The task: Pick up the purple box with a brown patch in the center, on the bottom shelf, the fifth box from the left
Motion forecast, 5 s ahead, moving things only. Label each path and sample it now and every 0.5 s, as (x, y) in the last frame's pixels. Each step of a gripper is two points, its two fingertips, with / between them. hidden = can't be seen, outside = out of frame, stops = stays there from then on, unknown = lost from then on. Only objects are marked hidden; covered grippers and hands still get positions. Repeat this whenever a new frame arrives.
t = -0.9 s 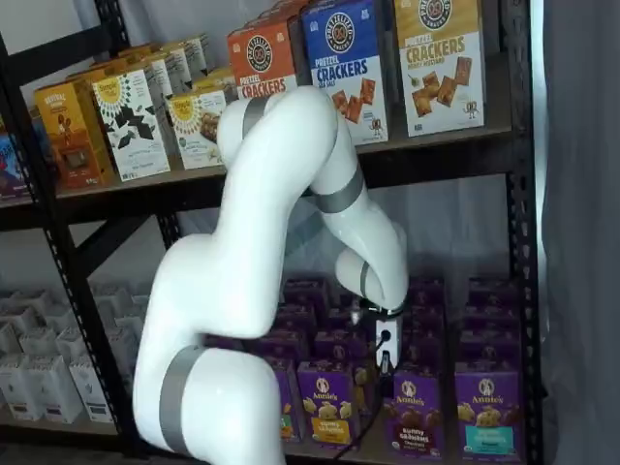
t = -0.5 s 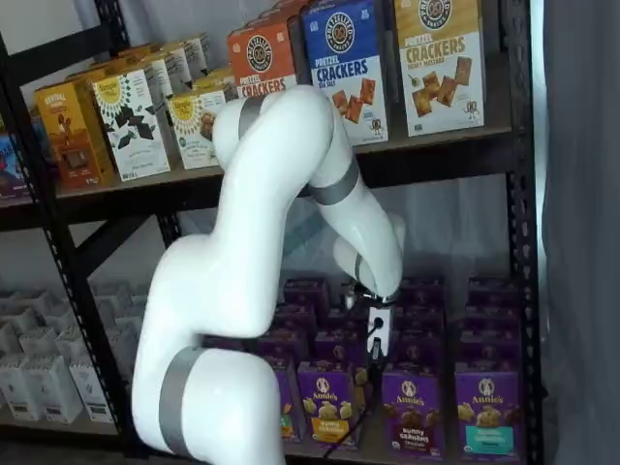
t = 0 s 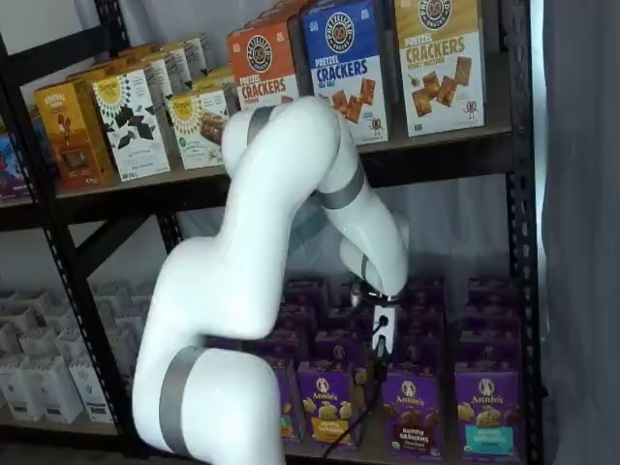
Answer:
purple Annie's box with brown patch: (414, 414) (414, 414) (414, 414) (414, 414) (414, 414) (413, 414) (413, 414) (411, 416) (407, 420) (401, 430) (394, 440)
gripper: (379, 376)/(384, 345) (389, 383)/(393, 353) (397, 392)/(400, 362) (402, 400)/(405, 369) (402, 401)/(405, 377) (401, 401)/(403, 380) (400, 399)/(401, 383) (400, 398)/(401, 386) (396, 399)/(397, 390) (388, 407)/(389, 398) (379, 417)/(381, 407)

